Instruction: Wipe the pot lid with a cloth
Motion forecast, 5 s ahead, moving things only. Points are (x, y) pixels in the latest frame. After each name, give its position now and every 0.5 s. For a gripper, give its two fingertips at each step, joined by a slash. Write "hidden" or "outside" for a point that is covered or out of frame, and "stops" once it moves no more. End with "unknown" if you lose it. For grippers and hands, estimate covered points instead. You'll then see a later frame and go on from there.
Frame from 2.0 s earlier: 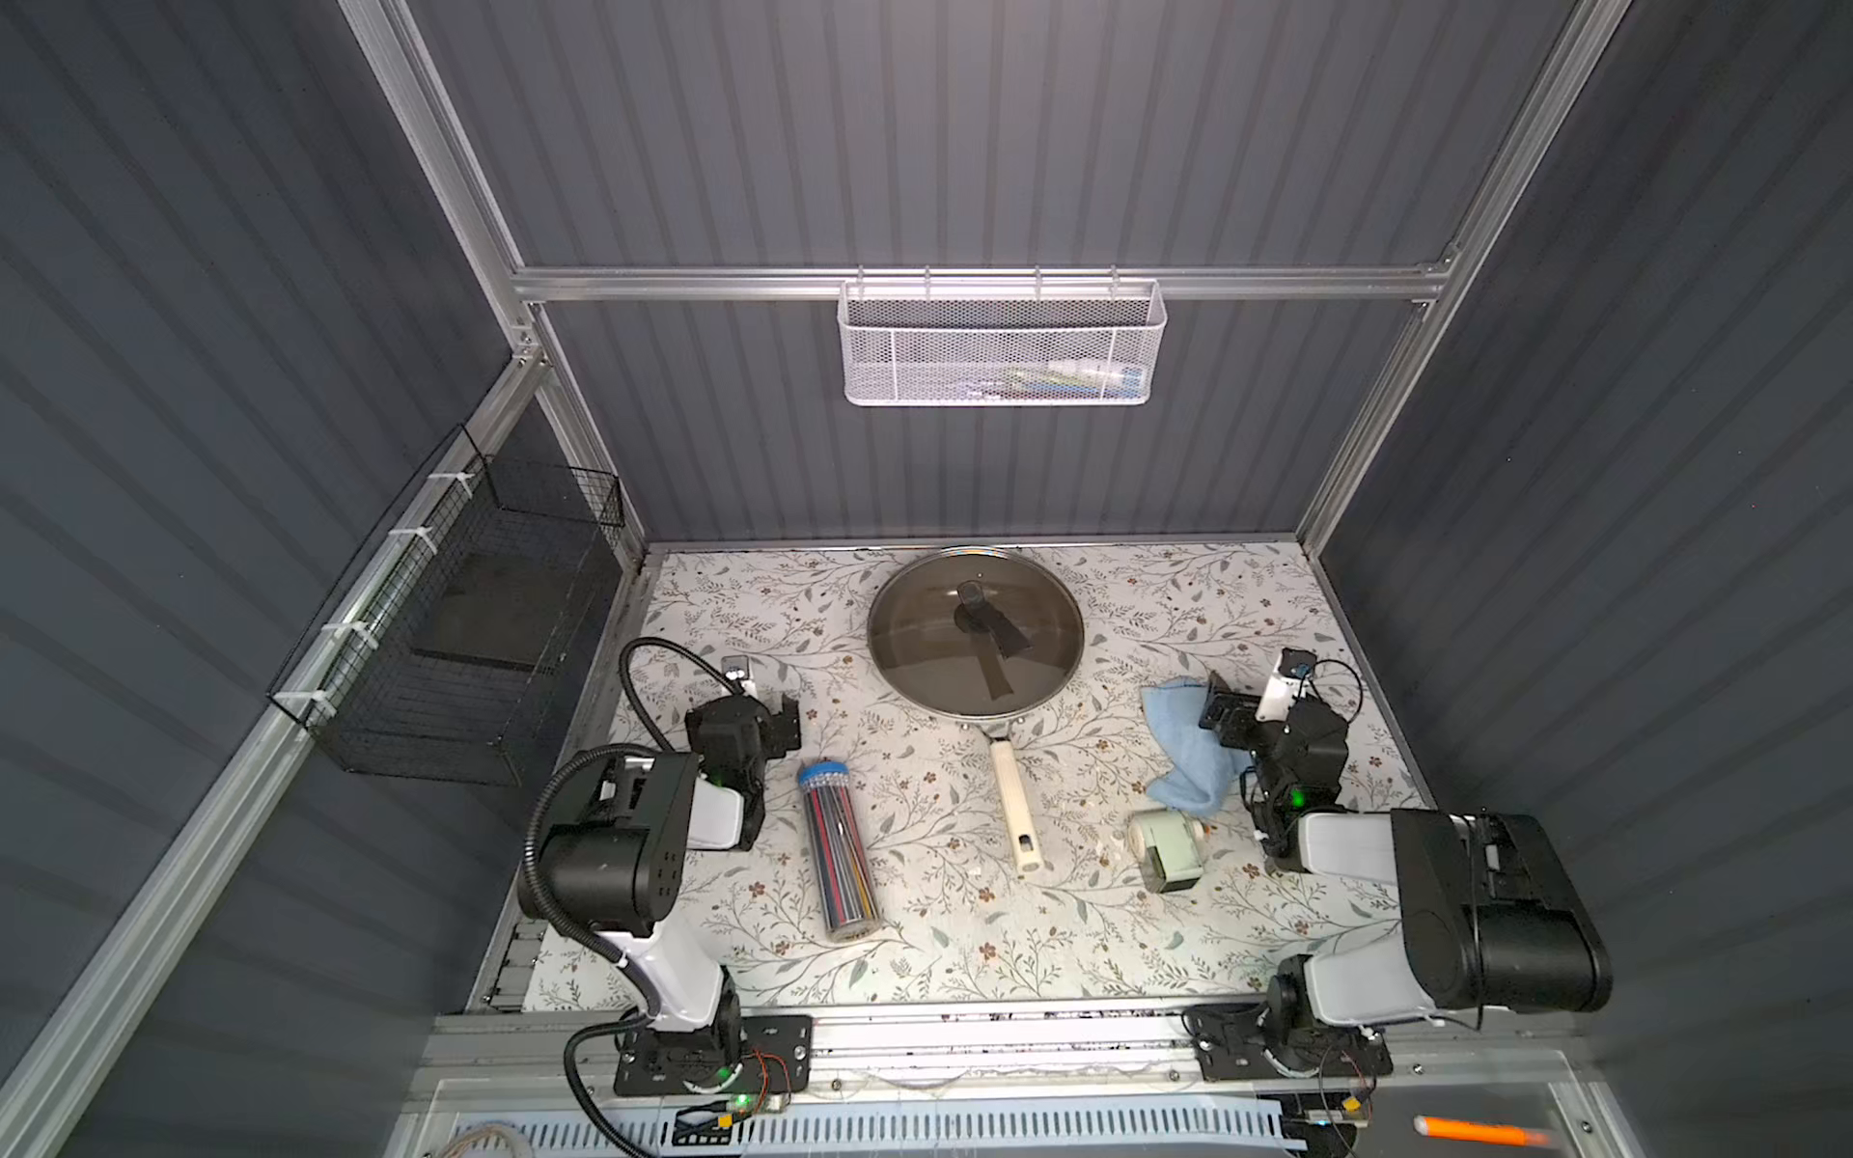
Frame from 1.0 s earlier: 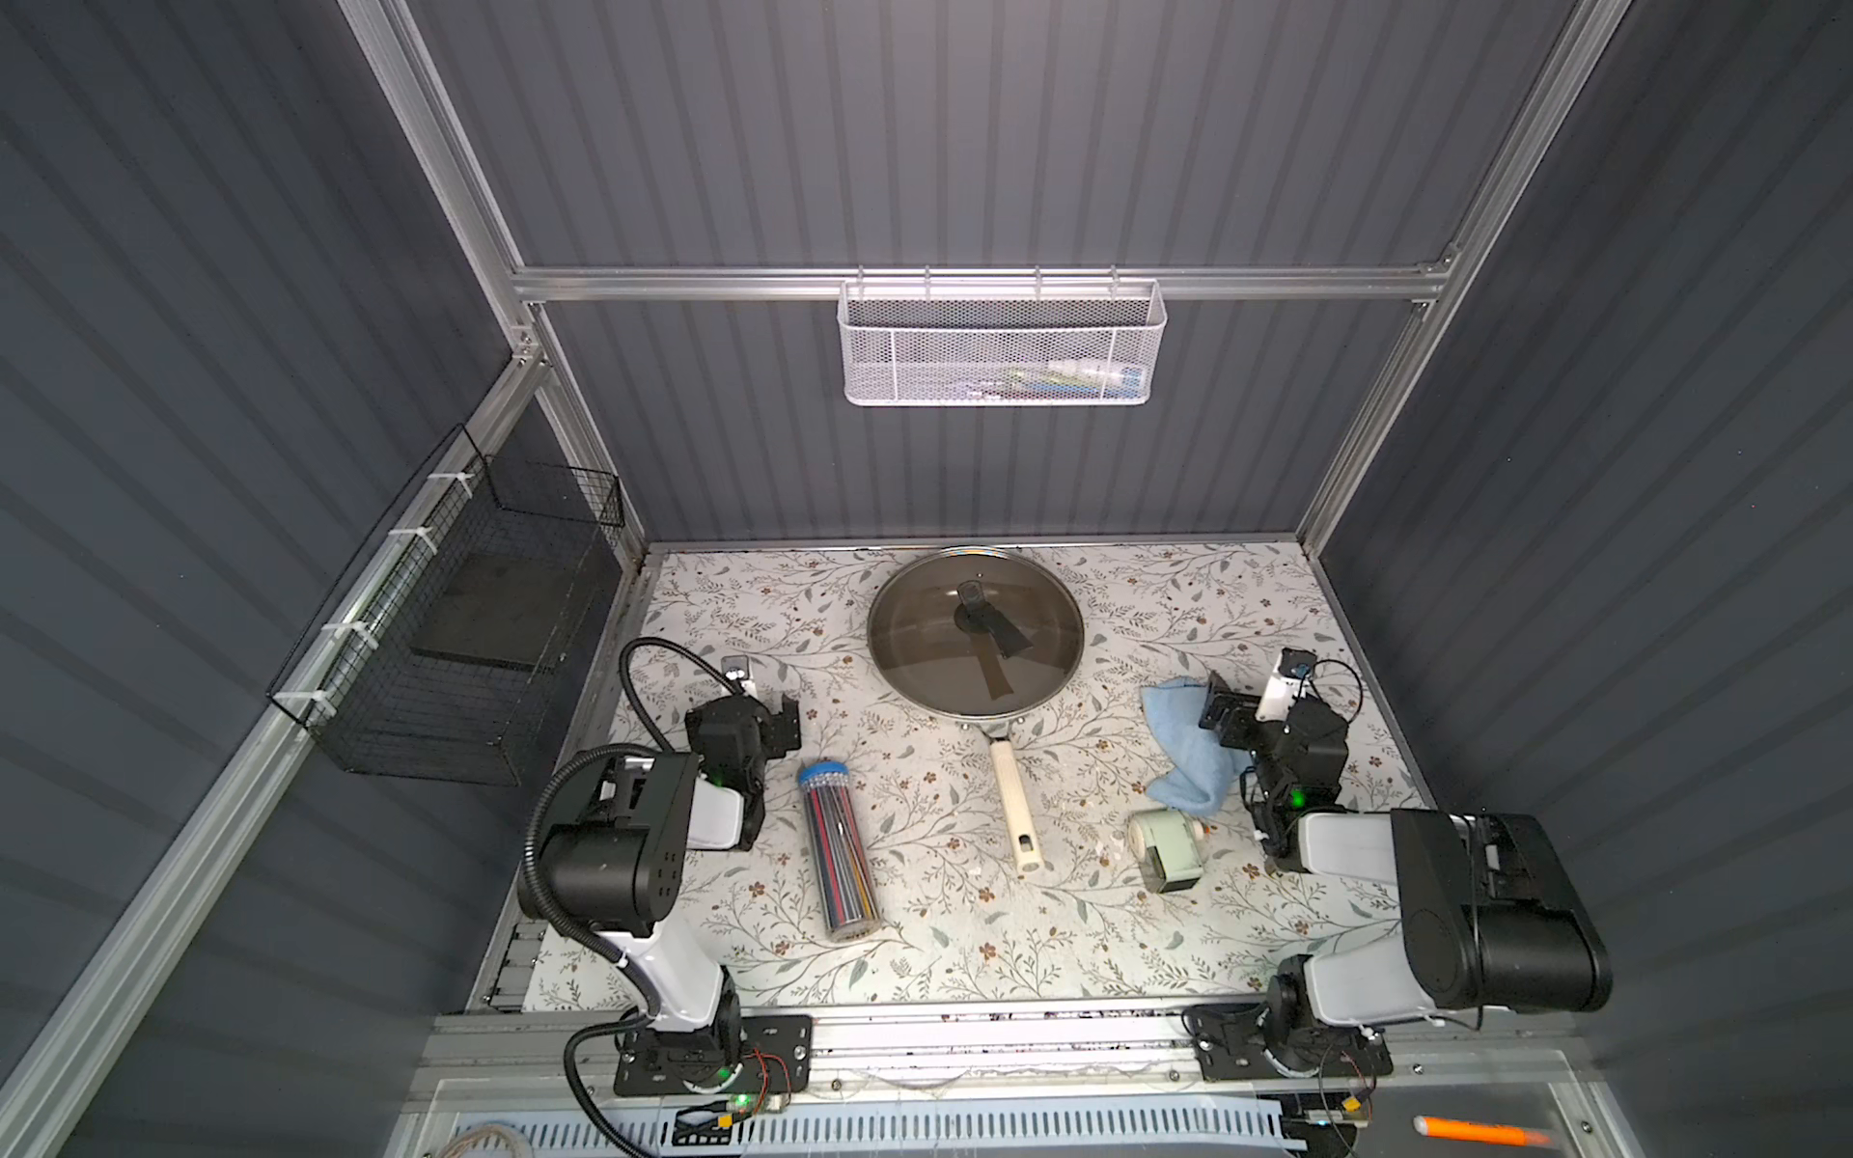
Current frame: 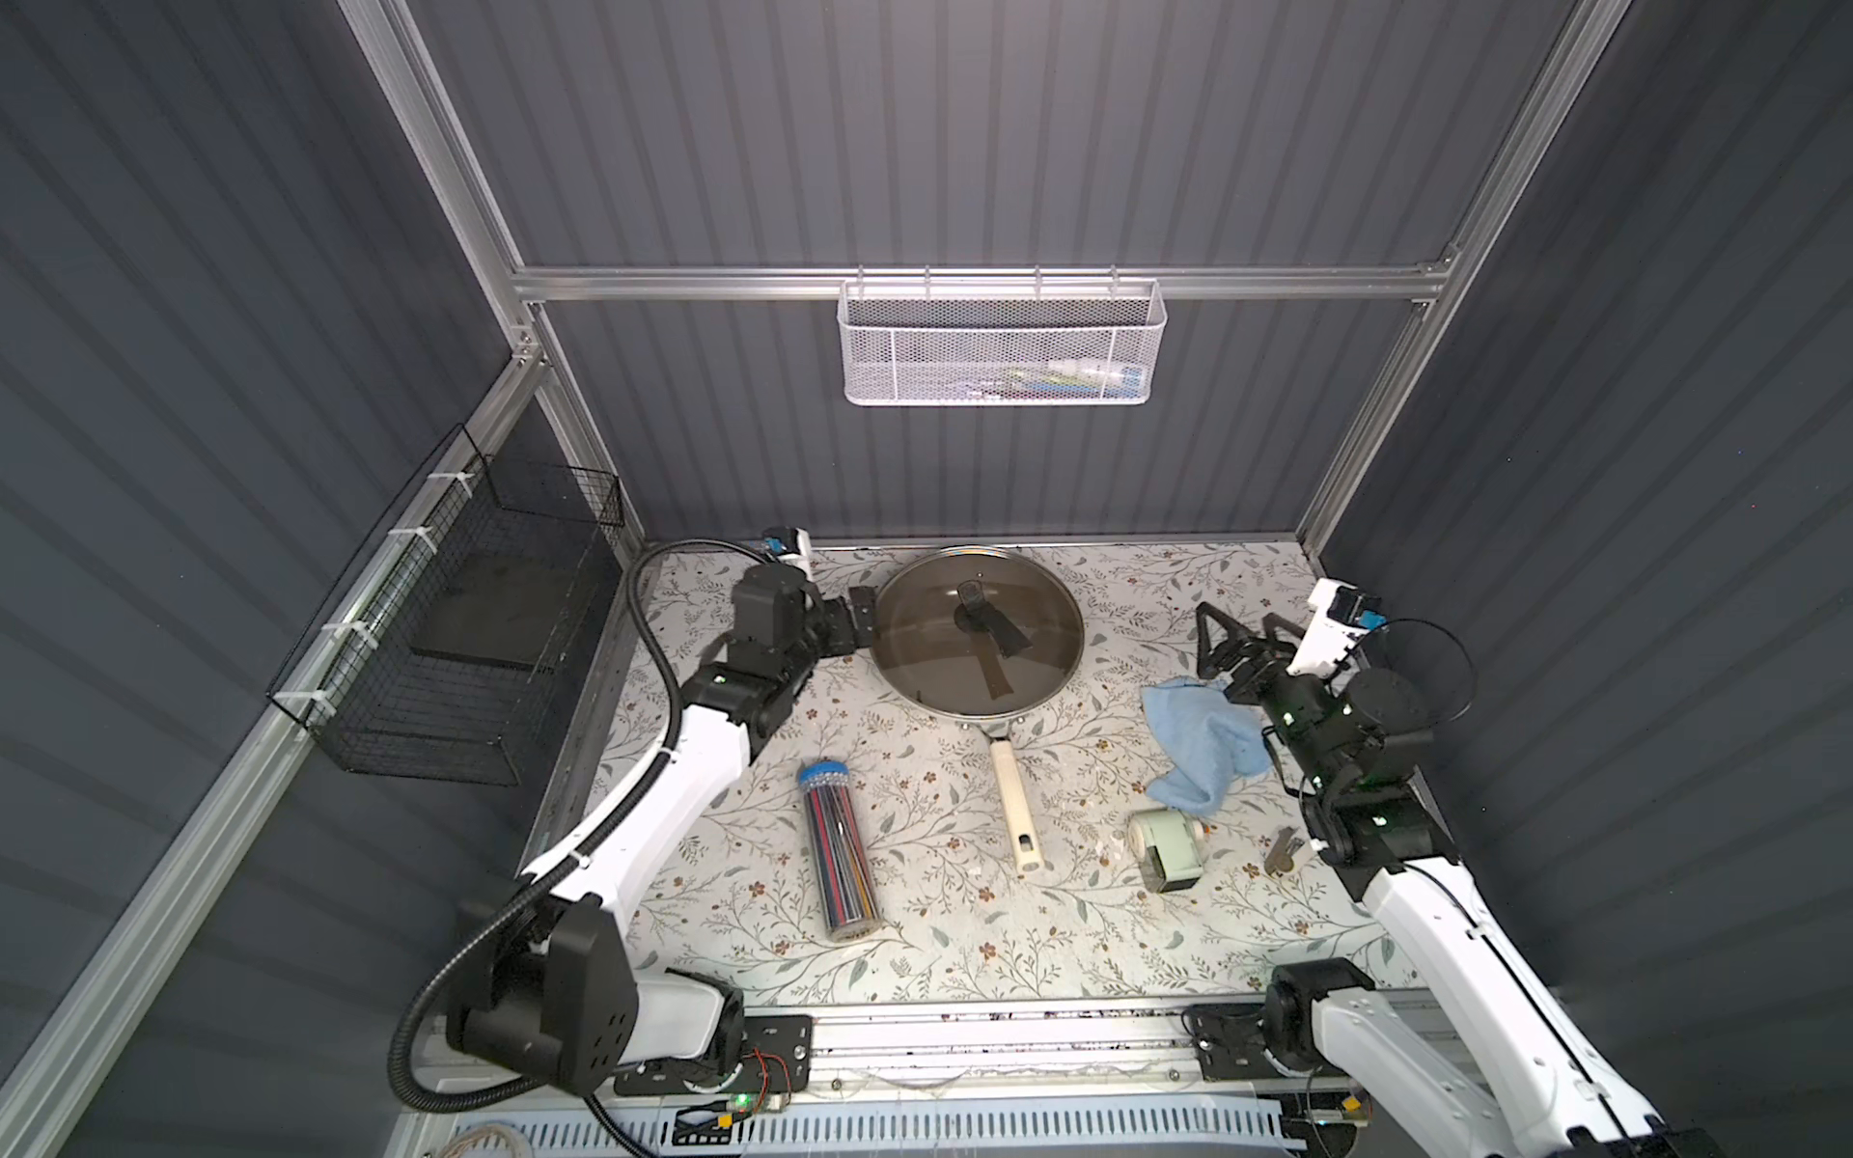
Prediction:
robot's left gripper: (800, 605)/(869, 594) (920, 690)/(988, 677) (960, 586)/(1038, 581) (954, 609)/(1023, 624) (928, 609)/(991, 637) (950, 609)/(1009, 633) (959, 607)/(1007, 629) (974, 617)/(1002, 630) (980, 619)/(998, 627) (979, 616)/(997, 624) (977, 576)/(997, 584)
robot's right gripper: (1204, 608)/(1266, 616) (1078, 654)/(1121, 661) (1102, 625)/(1158, 641) (1136, 621)/(1198, 641) (1133, 623)/(1198, 643) (1129, 626)/(1194, 646) (1130, 629)/(1195, 650) (1126, 629)/(1193, 651) (1128, 628)/(1194, 651) (1128, 628)/(1194, 651) (1158, 620)/(1225, 647)

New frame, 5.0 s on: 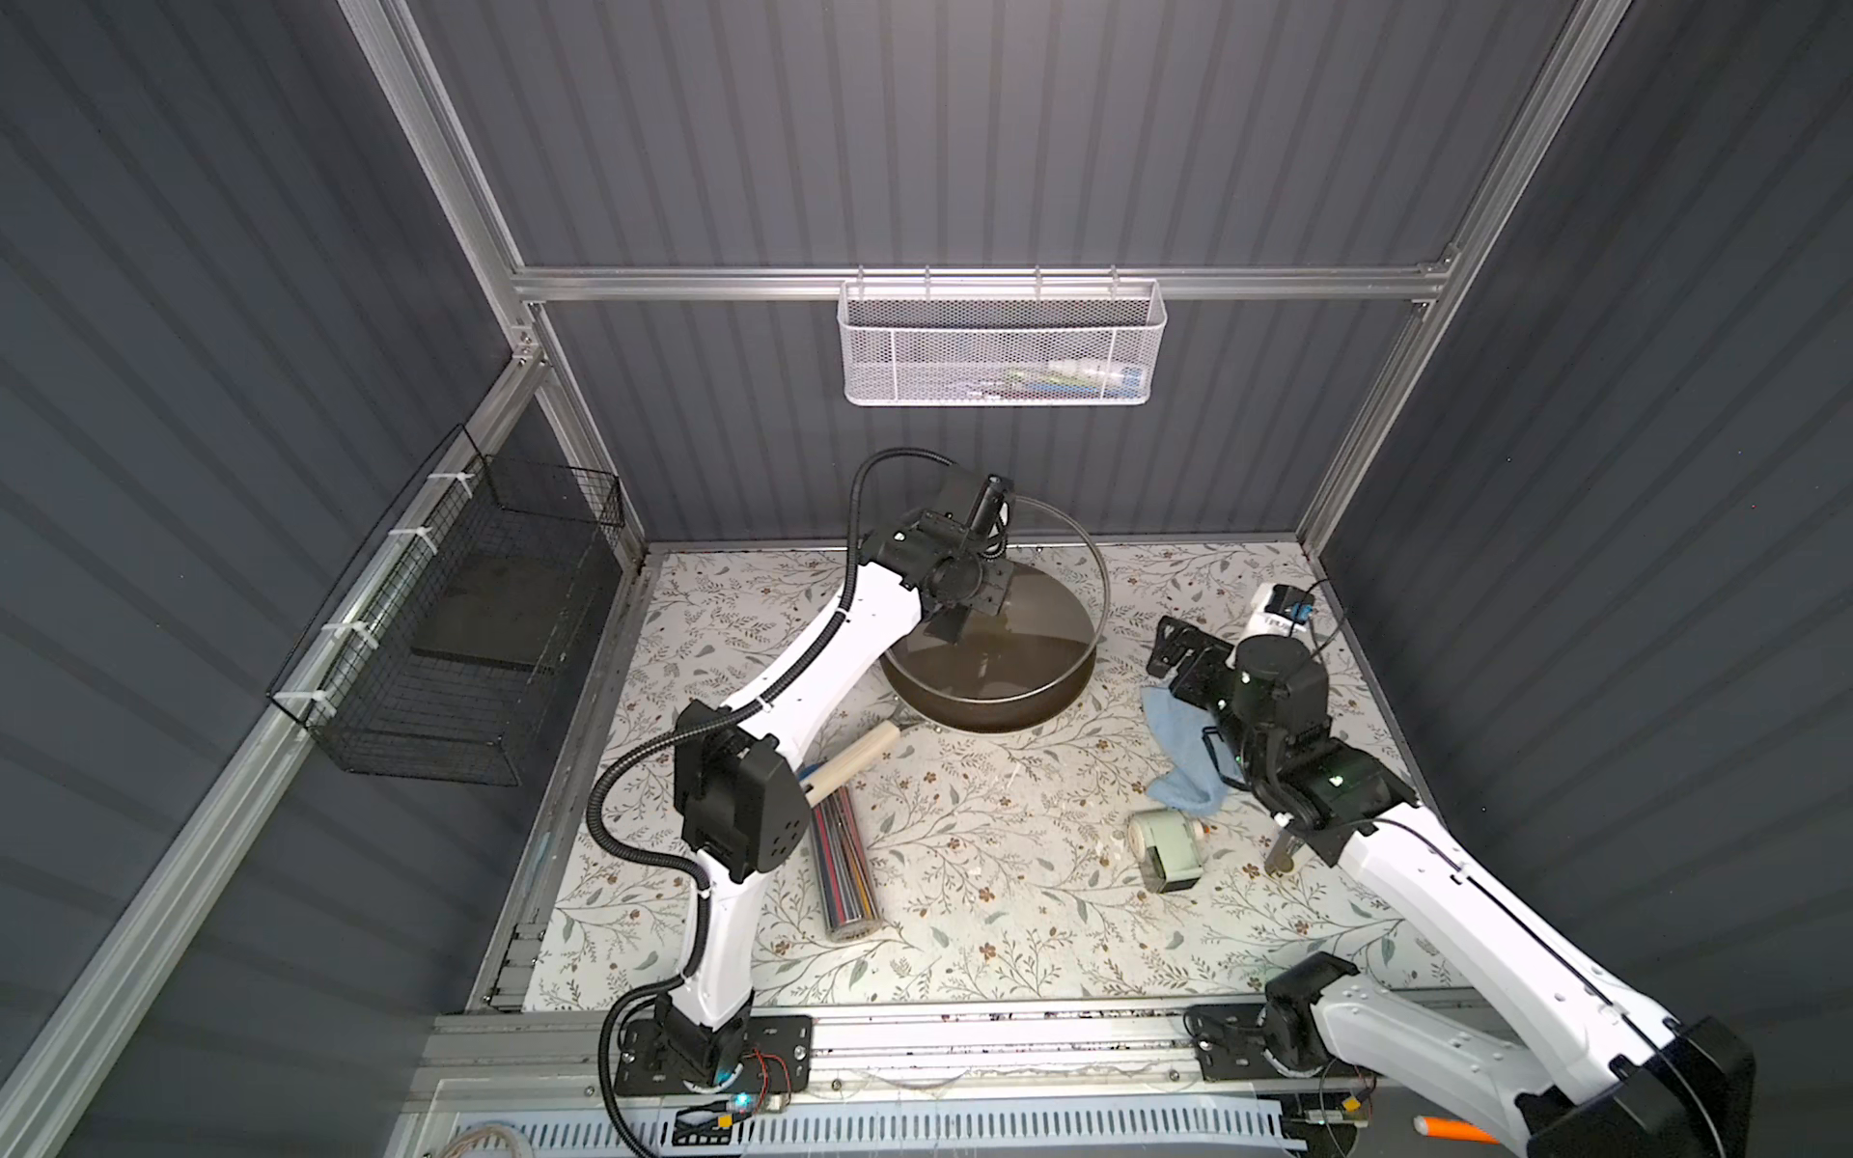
glass pot lid: (993, 596) (988, 606) (985, 617) (1005, 610) (1030, 586) (1051, 562) (1066, 541) (1078, 522) (1081, 514) (1083, 505) (1086, 493)
blue cloth: (1199, 744) (1199, 744) (1201, 746) (1206, 749) (1206, 690) (1181, 632) (1122, 598) (1077, 563) (1093, 524) (1108, 485) (1116, 464)
robot's left gripper: (977, 575)/(997, 582) (959, 582)/(980, 588) (955, 597)/(976, 603) (971, 583)/(991, 590) (984, 587)/(1003, 593) (1012, 551)/(1023, 549) (1045, 518)/(1046, 511) (1043, 517)/(1041, 510) (1053, 522)/(1051, 515) (1056, 523)/(1052, 515) (1059, 496)/(1054, 491)
robot's right gripper: (1167, 617)/(1234, 647) (1201, 654)/(1268, 686) (1170, 695)/(1238, 703) (1183, 729)/(1229, 736) (1218, 701)/(1220, 702) (1203, 585)/(1205, 586) (1137, 556)/(1138, 556) (1050, 539)/(1051, 538) (1064, 463)/(1065, 462) (1108, 414)/(1110, 414) (1109, 450)/(1111, 450)

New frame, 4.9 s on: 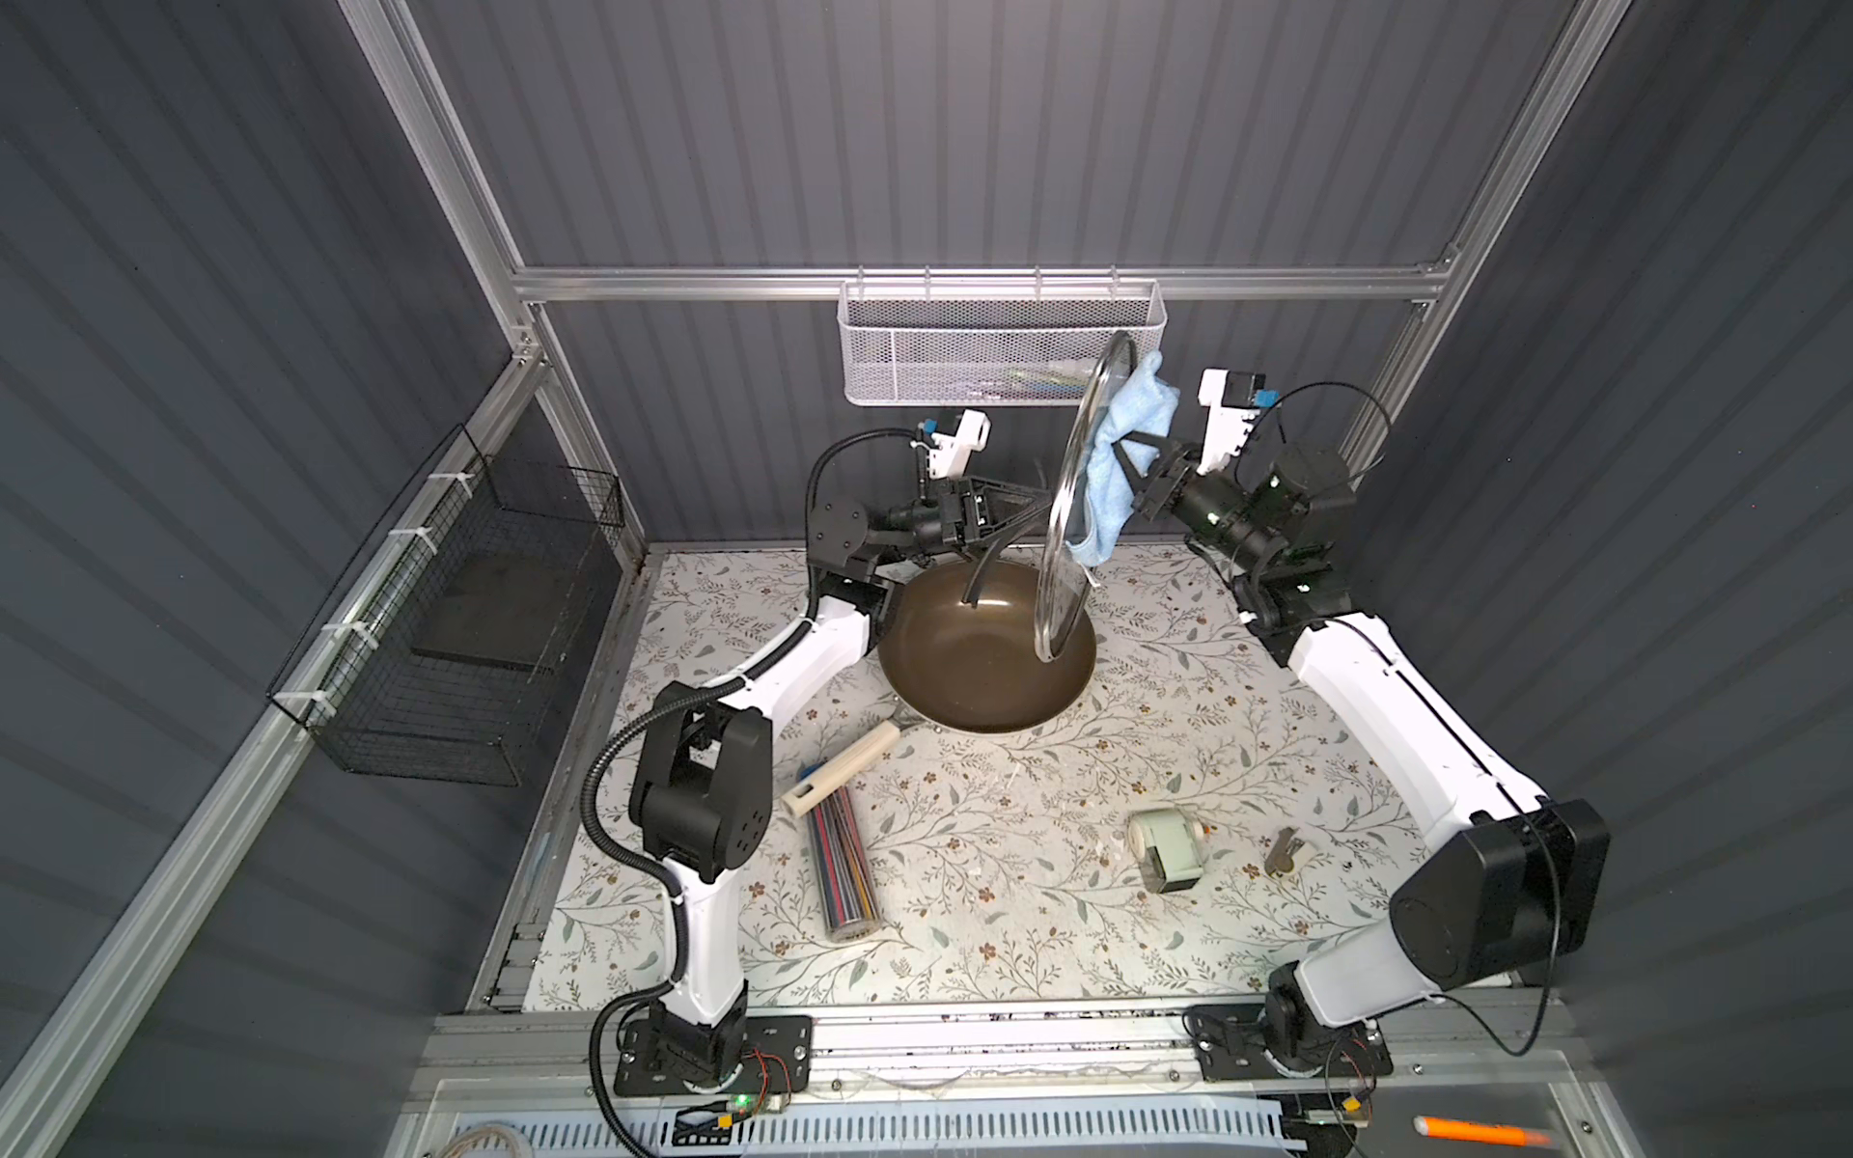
glass pot lid: (1086, 498) (1089, 475) (1092, 452) (1089, 457) (1086, 472) (1091, 472) (1089, 456) (1091, 452) (1066, 528) (1030, 619) (1026, 654)
blue cloth: (1121, 455) (1097, 504) (1074, 553) (1086, 541) (1092, 449) (1116, 449) (1100, 490) (1090, 489) (1184, 486) (1168, 526) (1102, 567)
robot's left gripper: (1057, 507)/(1053, 500) (1071, 481)/(1065, 478) (1053, 460)/(1049, 457) (1056, 464)/(1051, 460) (1064, 480)/(1059, 474) (1065, 483)/(1060, 477) (1058, 463)/(1052, 460) (1047, 460)/(1045, 460) (1030, 516)/(1042, 517) (994, 601)/(1013, 610) (1016, 640)/(1034, 654)
robot's right gripper: (1113, 435)/(1114, 435) (1089, 507)/(1091, 507) (1052, 530)/(1054, 530) (1062, 512)/(1064, 510) (1071, 433)/(1072, 432) (1105, 415)/(1106, 415) (1074, 481)/(1075, 481) (1063, 469)/(1065, 469) (1201, 458)/(1203, 458) (1184, 490)/(1187, 489) (1087, 537)/(1089, 537)

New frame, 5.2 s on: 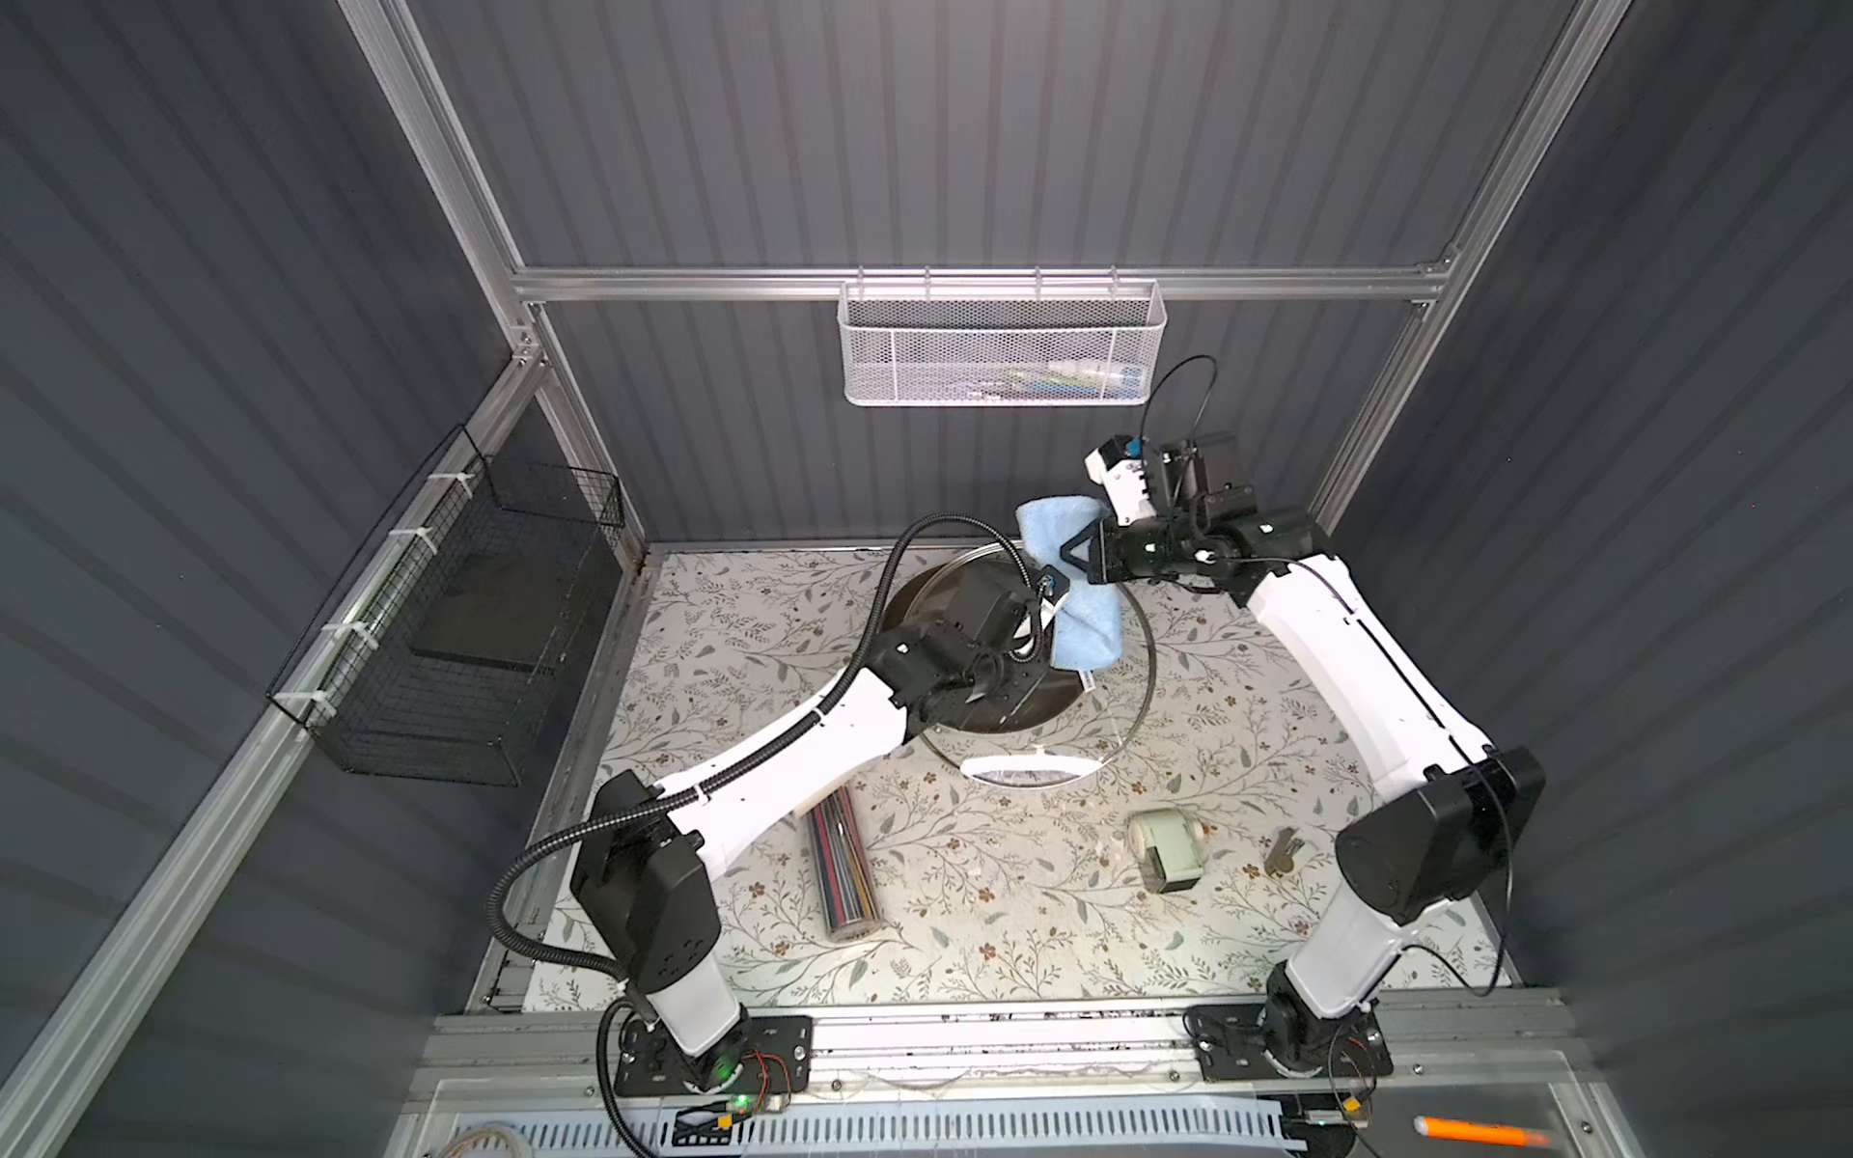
glass pot lid: (1028, 663) (1031, 660) (1032, 632) (1033, 605) (1038, 562) (1039, 551) (1063, 591) (1092, 643) (1130, 705) (1128, 733) (1125, 756)
blue cloth: (1074, 582) (1042, 602) (1055, 644) (1069, 686) (1039, 683) (1038, 673) (1077, 628) (1123, 573) (1068, 573) (999, 614) (997, 633)
robot's left gripper: (1015, 642)/(1032, 658) (1020, 638)/(1037, 654) (1012, 641)/(1029, 657) (1019, 599)/(1038, 612) (1030, 554)/(1053, 561) (1021, 549)/(1044, 554) (1033, 565)/(1055, 574) (1073, 625)/(1090, 641) (1111, 686)/(1124, 707) (1112, 707)/(1120, 731) (1108, 716)/(1114, 741)
robot's right gripper: (1062, 548)/(1064, 548) (1019, 572)/(1021, 572) (1080, 588)/(1083, 588) (1067, 666)/(1069, 666) (1023, 638)/(1025, 639) (1027, 625)/(1029, 626) (1112, 613)/(1115, 614) (1121, 541)/(1124, 541) (1061, 552)/(1063, 552) (1000, 631)/(1001, 631) (975, 686)/(976, 685)

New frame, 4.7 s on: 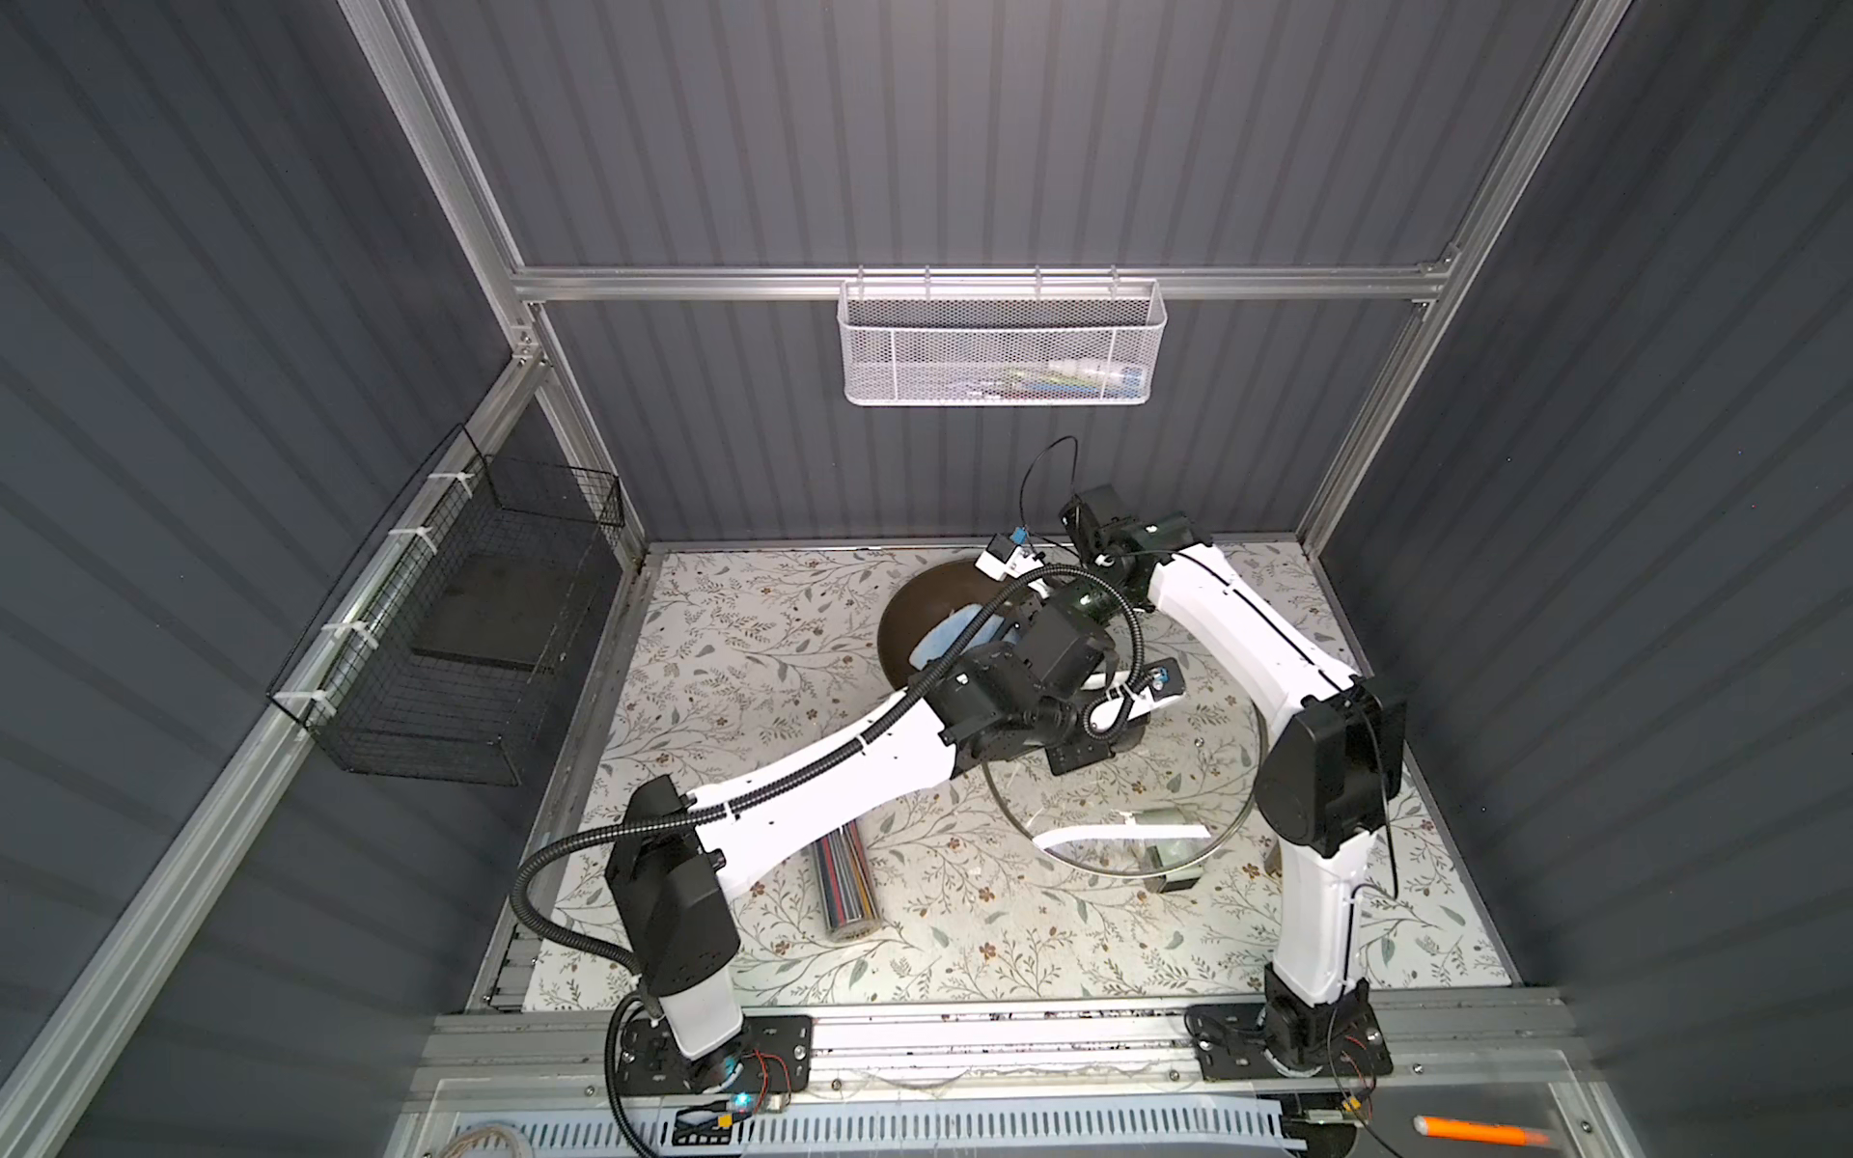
glass pot lid: (1123, 741) (1125, 766) (1128, 791) (1134, 832) (1140, 904) (1139, 905) (1139, 902) (1143, 884) (1144, 866) (1151, 761) (1071, 670)
blue cloth: (970, 634) (1014, 632) (1059, 630) (1104, 632) (1163, 628) (1202, 641) (1235, 657) (1243, 686) (1250, 690) (1262, 664) (1256, 697)
robot's left gripper: (1113, 709)/(1121, 733) (1109, 716)/(1115, 741) (1114, 702)/(1120, 727) (1124, 668)/(1124, 669) (1132, 690)/(1143, 731) (1113, 773)/(1132, 836) (1126, 830)/(1143, 897) (1126, 854)/(1137, 900) (1122, 842)/(1129, 866) (1126, 747)/(1136, 770) (1055, 632)/(1066, 651)
robot's right gripper: (979, 659)/(980, 658) (980, 690)/(981, 690) (1025, 655)/(1027, 653) (1089, 619)/(1091, 618) (1163, 582)/(1165, 581) (1195, 576)/(1197, 576) (1248, 625)/(1251, 625) (1255, 659)/(1258, 660) (1260, 659)/(1263, 659) (1293, 659)/(1296, 660) (1277, 668)/(1280, 669)

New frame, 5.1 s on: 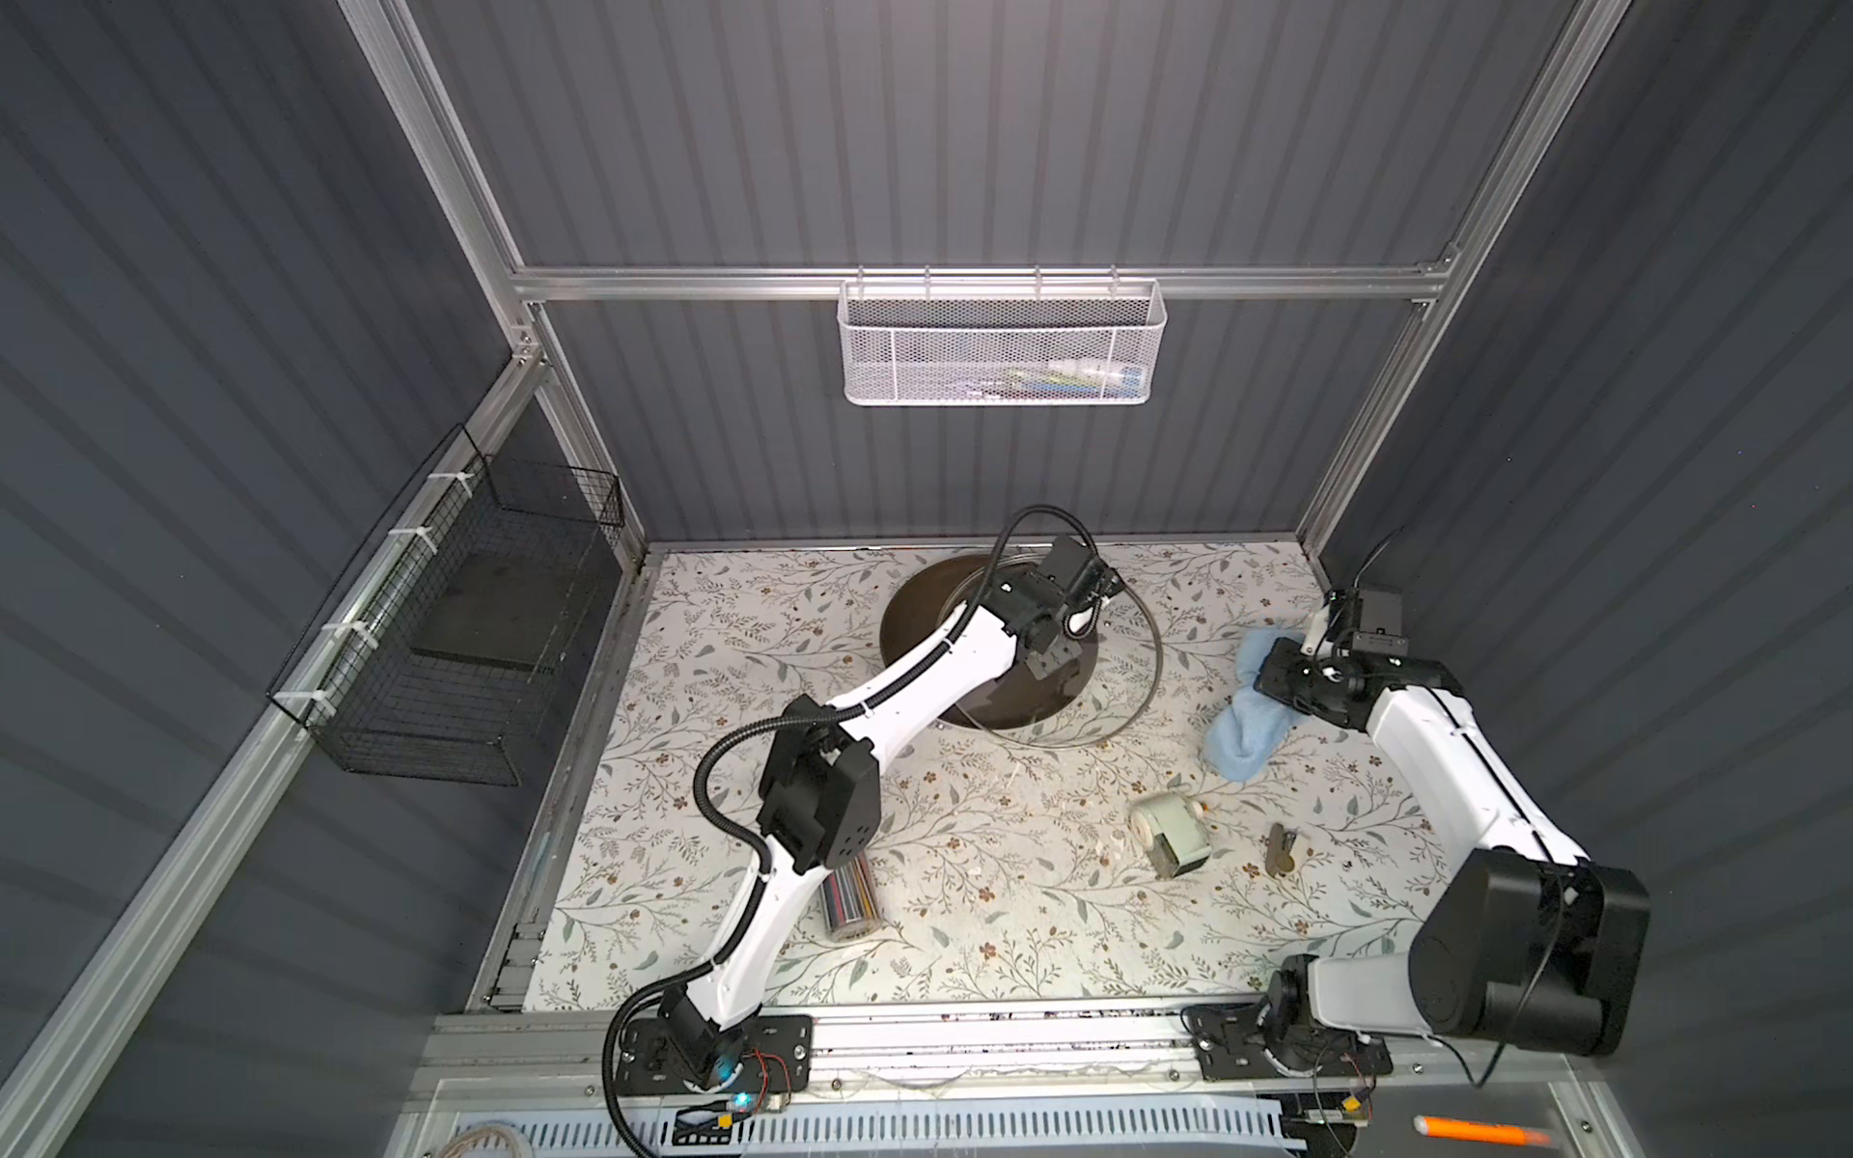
glass pot lid: (1051, 654) (1013, 637) (1005, 640) stops
blue cloth: (1254, 706) (1245, 721) (1232, 732) (1222, 732) (1224, 728) (1220, 724) stops
robot's left gripper: (1038, 624)/(1049, 642) (997, 604)/(1009, 620) (992, 610)/(1003, 625) (991, 613)/(1002, 629) (991, 619)/(1002, 635) (991, 622)/(1002, 639) (983, 604)/(1007, 640) (900, 571)/(961, 612) (723, 673)/(793, 673) (721, 685)/(790, 681) (717, 696)/(784, 692)
robot's right gripper: (1273, 673)/(1276, 674) (1258, 686)/(1260, 687) (1245, 699)/(1247, 700) (1216, 702)/(1235, 711) (1219, 686)/(1248, 700) (1213, 671)/(1268, 697) (1224, 652)/(1287, 681) (1248, 694)/(1315, 728) (1260, 690)/(1328, 722) (1236, 692)/(1306, 711) (1210, 675)/(1280, 681)

